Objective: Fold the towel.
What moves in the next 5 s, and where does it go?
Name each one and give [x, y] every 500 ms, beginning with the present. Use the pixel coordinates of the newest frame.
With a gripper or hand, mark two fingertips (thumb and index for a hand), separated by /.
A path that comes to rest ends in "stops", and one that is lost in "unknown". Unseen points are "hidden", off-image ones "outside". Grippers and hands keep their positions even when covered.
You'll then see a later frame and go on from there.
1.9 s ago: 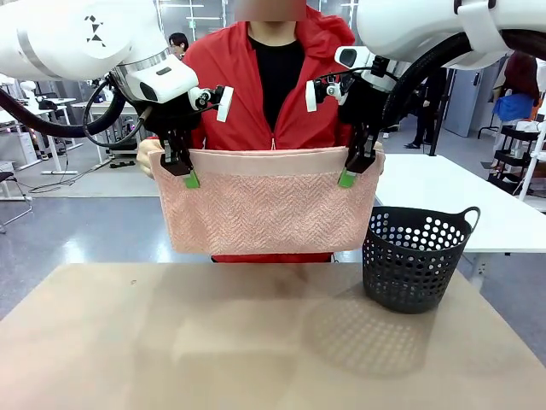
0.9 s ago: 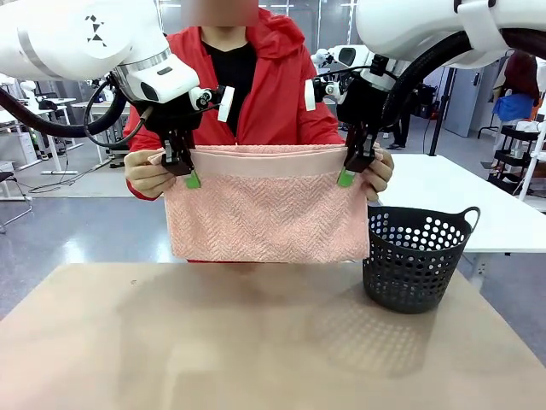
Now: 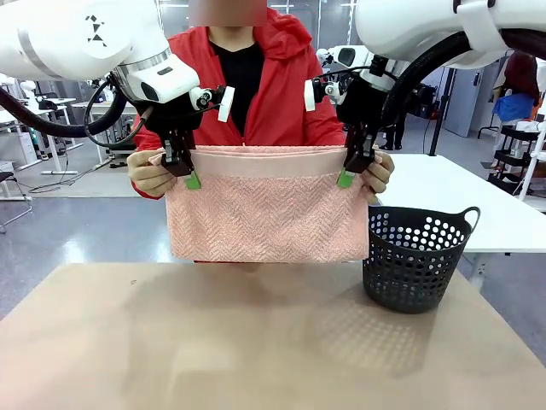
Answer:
pink towel: [267, 204] [265, 202] [255, 239] [245, 277] [241, 306] [264, 303] [283, 300] [281, 304] [274, 317] [269, 332] [264, 347]
hand on the left: [163, 152]/[171, 169] [163, 154]/[175, 166] [171, 205]/[168, 212] [179, 256]/[160, 258] [198, 295]/[169, 295] [259, 283]/[244, 290] [308, 265]/[305, 279] [272, 235]/[270, 252] [202, 237]/[196, 242] [205, 249]/[197, 258] [208, 262]/[199, 273]
hand on the right: [374, 154]/[367, 166] [369, 159]/[363, 168] [345, 206]/[348, 215] [321, 252]/[333, 261] [303, 289]/[321, 298] [308, 284]/[320, 295] [309, 277]/[319, 291] [299, 274]/[318, 292] [299, 288]/[317, 296] [314, 269]/[326, 275] [328, 251]/[334, 253]
robot's left gripper: [194, 189]/[198, 178] [188, 174]/[194, 150] [119, 118]/[116, 97] [1, 106]/outside [1, 111]/outside stops
robot's right gripper: [342, 179]/[343, 189] [355, 147]/[355, 169] [440, 85]/[429, 102] [544, 73]/[519, 76] stops

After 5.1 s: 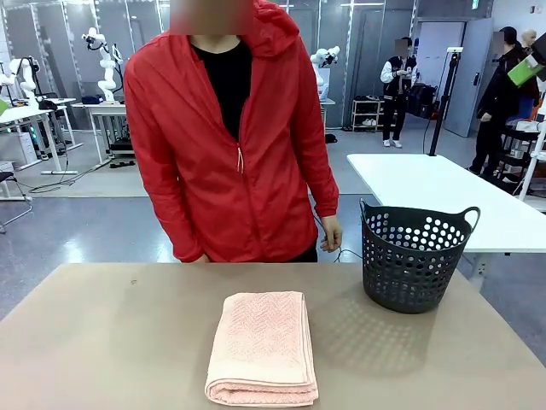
pink towel: [263, 350] [263, 350] [263, 350] [263, 350] [263, 350] [263, 350] [263, 350] [264, 350] [257, 347] [221, 341] [138, 336]
black perforated basket: [413, 258] [413, 258] [406, 249] [415, 189] [420, 157] [426, 161] [430, 165] stops
hand on the left: [208, 265]/[200, 276] [200, 267]/[191, 282] [248, 267]/[239, 276] [310, 260]/[299, 264] [362, 239]/[350, 244] [374, 239]/[361, 245] [357, 246]/[343, 252] [363, 245]/[350, 252] [361, 247]/[348, 255] [347, 256]/[336, 262] [343, 236]/[333, 243]
hand on the right: [331, 247]/[336, 249] [375, 204]/[392, 202] [380, 210]/[386, 208] [392, 167]/[396, 168] [391, 155]/[396, 151] [402, 146]/[400, 160] [383, 171]/[380, 180] outside outside outside outside
robot's left gripper: outside [17, 132]/outside [99, 233]/[75, 234] [164, 287]/[141, 295] [210, 310]/[188, 324] [232, 325]/[210, 342] [242, 330]/[225, 347] [246, 333]/[233, 347] [239, 337]/[236, 340] [203, 327]/[200, 329] [124, 318]/[122, 320]

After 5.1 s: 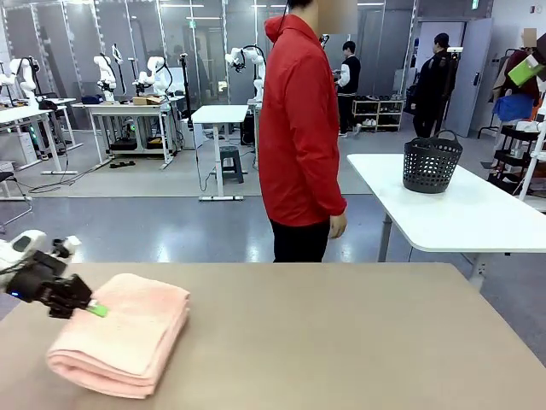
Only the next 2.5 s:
pink towel: [121, 335] [65, 325] [62, 328] [59, 331] stops
hand on the left: [343, 231]/[333, 237] [346, 219]/[338, 225] [344, 224]/[334, 230] [343, 229]/[331, 235] [346, 230]/[334, 236] [349, 230]/[338, 236]
robot's left gripper: [107, 316]/[105, 319] [46, 310]/[42, 313] [44, 305]/[33, 314] [24, 291]/outside stops

